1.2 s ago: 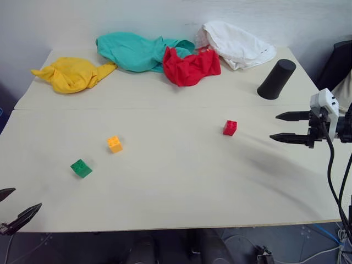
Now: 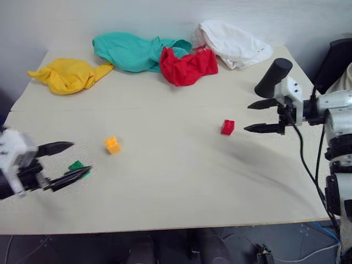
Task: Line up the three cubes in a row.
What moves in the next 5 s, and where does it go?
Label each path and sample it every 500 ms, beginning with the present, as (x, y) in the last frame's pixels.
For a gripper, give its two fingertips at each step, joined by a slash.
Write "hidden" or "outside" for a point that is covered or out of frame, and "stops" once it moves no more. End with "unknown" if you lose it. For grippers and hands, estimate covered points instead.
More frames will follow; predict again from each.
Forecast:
red cube: (228, 127) (227, 127) (226, 134) (224, 170) (219, 175) (214, 179) stops
green cube: (79, 169) (78, 170) (79, 169) (85, 166) hidden hidden hidden (85, 166) (81, 168) (82, 167) (111, 169)
left gripper: (74, 144)/(92, 167) (142, 129)/(147, 164) (151, 131)/(153, 167) (156, 147)/(155, 181) (153, 149)/(153, 182) (151, 151)/(151, 182) (102, 162)/(113, 186) (33, 178)/(57, 194) (64, 156)/(80, 174) (77, 160)/(89, 173) (111, 164)/(117, 176)
right gripper: (247, 107)/(244, 128) (227, 115)/(222, 133) (224, 125)/(221, 140) (220, 163)/(222, 177) (213, 166)/(216, 185) (206, 169)/(211, 194) (206, 160)/(212, 188) (212, 139)/(216, 166) (210, 141)/(214, 170) (208, 140)/(212, 171) (212, 147)/(217, 179)

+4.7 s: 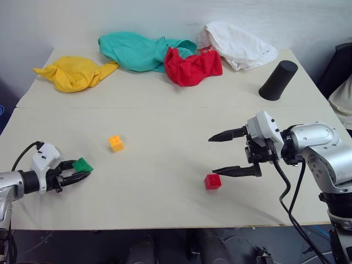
green cube: (83, 167) (129, 170) (158, 180) (167, 183) stops
yellow-orange cube: (115, 144) (118, 142) (117, 143) (117, 143) (118, 142) (117, 143) (121, 142) (120, 142) (119, 141) (117, 160) (122, 174)
left gripper: (80, 162)/(91, 173) (131, 165)/(134, 179) (160, 175)/(161, 189) (169, 177)/(169, 191) (162, 172)/(163, 193) (105, 174)/(115, 194) (63, 164)/(81, 180) (99, 135)/(111, 152) (121, 134)/(127, 146) (123, 155)/(125, 167) (129, 170)/(129, 183)
right gripper: (208, 140)/(212, 171) (215, 152)/(221, 184) (219, 159)/(224, 191) (220, 160)/(224, 192) (218, 157)/(222, 189) (218, 151)/(222, 182) (223, 148)/(228, 178) (227, 146)/(229, 175) (229, 146)/(229, 176) (232, 156)/(234, 187) (233, 161)/(236, 192)

